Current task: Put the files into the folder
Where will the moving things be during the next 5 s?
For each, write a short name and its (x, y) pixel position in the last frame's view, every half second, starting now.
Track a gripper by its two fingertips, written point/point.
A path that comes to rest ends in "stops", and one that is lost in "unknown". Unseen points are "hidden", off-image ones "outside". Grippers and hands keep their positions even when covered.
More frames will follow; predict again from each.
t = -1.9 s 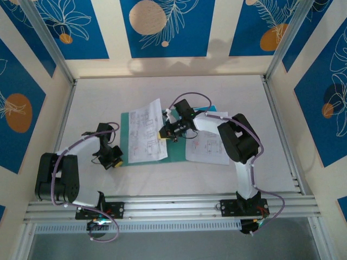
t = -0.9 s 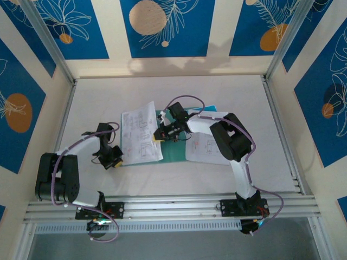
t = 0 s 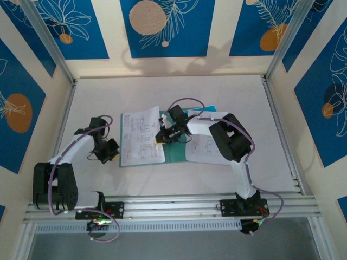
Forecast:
robot's left gripper: (117, 156)/(117, 156) (118, 159)/(118, 159) (121, 154)/(121, 154) (147, 155)/(147, 155) (149, 160)/(149, 160) stops
robot's right gripper: (155, 143)/(156, 143) (156, 144)/(158, 145) (161, 133)/(171, 135) (174, 139)/(175, 139) (172, 139)/(172, 140) (173, 141)/(173, 142) (172, 142)/(173, 142) (173, 142)/(173, 142) (174, 143)/(174, 143) (176, 141)/(177, 141) (180, 137)/(180, 137)

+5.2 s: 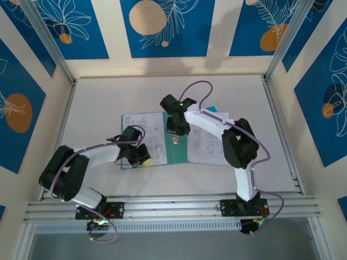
robot's left gripper: (149, 160)/(149, 160) (149, 160)/(149, 160) (149, 160)/(149, 160) (149, 160)/(149, 160) (149, 160)/(149, 160) (143, 160)/(147, 158) (176, 160)/(183, 158) (186, 161)/(186, 161) (195, 155)/(195, 155) (200, 155)/(200, 155) (198, 160)/(198, 160)
robot's right gripper: (175, 133)/(177, 133) (167, 129)/(179, 139) (160, 124)/(170, 135) (159, 112)/(168, 122) (164, 105)/(173, 114) (200, 133)/(209, 143) (220, 152)/(227, 162) (221, 148)/(228, 158) (226, 140)/(233, 149) (222, 135)/(228, 142) (215, 132)/(222, 138)

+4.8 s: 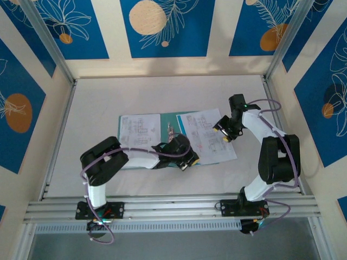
white printed sheet with red mark: (207, 136) (205, 135) (204, 135) (204, 135) (202, 135) (197, 136) (194, 137) (192, 137) stops
blue sheet with white border: (203, 136) (204, 136) (204, 136) (204, 136) (202, 137) (197, 138) (194, 138) stops
robot's left gripper: (198, 160)/(198, 160) (197, 159)/(197, 158) (189, 162)/(196, 157) (191, 164)/(195, 161) (193, 161)/(193, 161) (184, 161)/(184, 161) (180, 160)/(180, 160) (176, 161)/(176, 161) stops
robot's right gripper: (216, 131)/(224, 138) (213, 131)/(221, 137) (207, 133)/(214, 139) (206, 134)/(213, 140) (206, 135)/(213, 141) (207, 132)/(214, 138) (206, 136)/(213, 141) (203, 136)/(210, 142) (195, 142)/(202, 147) (192, 144)/(199, 150) (191, 143)/(200, 149)

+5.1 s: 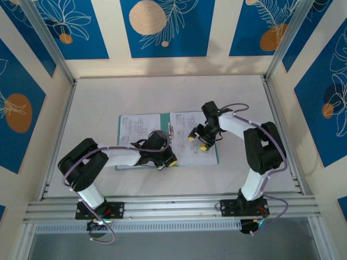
robot's left gripper: (176, 161)/(176, 161) (176, 160)/(176, 160) (176, 160)/(176, 160) (171, 162)/(176, 157) (160, 158)/(161, 157) (149, 158)/(149, 158) (145, 162)/(145, 162) stops
robot's right gripper: (191, 140)/(200, 147) (194, 133)/(204, 139) (195, 134)/(204, 141) (195, 133)/(205, 140) (188, 128)/(189, 129) (176, 123)/(176, 123) (172, 120)/(172, 120) (171, 120)/(171, 120) (170, 121)/(170, 121) stops

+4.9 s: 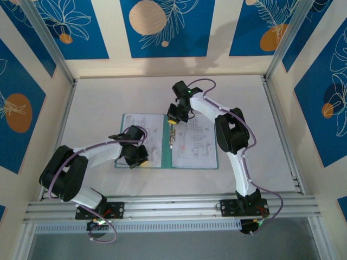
green folder: (167, 141) (168, 140) (172, 139) (177, 137) (182, 136) stops
white printed sheet: (142, 140) (143, 139) (147, 139) (152, 141) (158, 142) stops
white printed sheet with red mark: (193, 141) (194, 141) (198, 137) (202, 132) (207, 127) stops
robot's left gripper: (145, 162)/(145, 162) (146, 160)/(146, 160) (149, 160)/(149, 160) (165, 161)/(165, 161) (171, 161)/(171, 161) stops
robot's right gripper: (170, 122)/(170, 122) (173, 134)/(173, 134) (185, 127)/(187, 129) (185, 128)/(190, 135) (184, 128)/(188, 135) (186, 128)/(189, 134) (186, 128)/(188, 133) (186, 129)/(188, 132) (187, 130)/(188, 131) (189, 132)/(189, 132) (191, 135)/(191, 136)

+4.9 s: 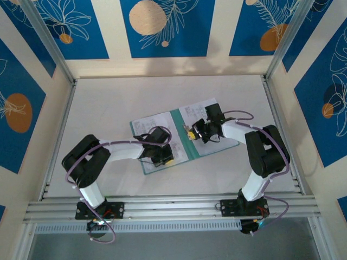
green folder: (183, 135) (184, 135) (184, 135) (183, 135) (183, 134) (182, 134) (182, 134) (181, 134) (180, 135) (177, 137) (174, 138)
white printed sheet: (159, 142) (160, 142) (160, 142) (160, 142) (159, 142) (159, 142) (159, 142) (158, 143) (156, 143) (152, 142) (148, 142)
white printed sheet with red mark: (208, 126) (208, 125) (208, 125) (208, 124) (207, 123) (206, 123) (206, 123) (205, 123) (204, 125) (202, 130) (199, 134)
robot's left gripper: (172, 160)/(172, 160) (173, 160)/(173, 160) (171, 163)/(171, 163) (170, 163)/(170, 163) (170, 163)/(170, 163) (169, 163)/(169, 163) (169, 163)/(169, 163) (169, 163)/(169, 163) (165, 163)/(165, 163) (150, 163)/(150, 163) (142, 156)/(149, 154)
robot's right gripper: (190, 134)/(191, 134) (191, 137)/(191, 137) (192, 137)/(192, 137) (192, 137)/(192, 137) (192, 137)/(192, 137) (192, 137)/(193, 137) (191, 137)/(191, 137) (190, 136)/(190, 136) (189, 130)/(193, 134) (188, 138)/(192, 141) (178, 151)/(179, 152)

